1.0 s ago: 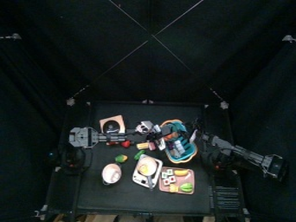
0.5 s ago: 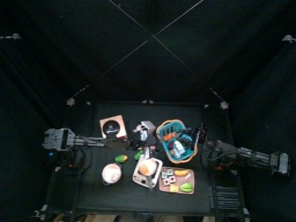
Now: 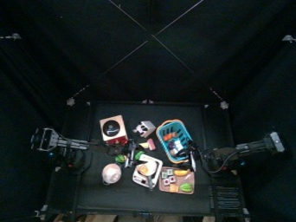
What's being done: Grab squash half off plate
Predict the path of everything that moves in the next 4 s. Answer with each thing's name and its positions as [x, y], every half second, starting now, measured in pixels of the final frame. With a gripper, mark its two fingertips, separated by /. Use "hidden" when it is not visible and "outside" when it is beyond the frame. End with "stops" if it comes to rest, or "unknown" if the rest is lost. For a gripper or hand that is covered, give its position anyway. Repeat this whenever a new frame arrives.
left gripper: [142, 156]/[142, 150] [136, 163]/[139, 153] [131, 163]/[133, 153] [128, 164]/[129, 152] stops
right gripper: [174, 165]/[176, 156] [174, 163]/[178, 157] [168, 171]/[171, 163] [162, 178]/[165, 169] [159, 179]/[162, 170] [158, 179]/[161, 170] [158, 180]/[160, 171] [157, 182]/[160, 171] [156, 183]/[160, 172]

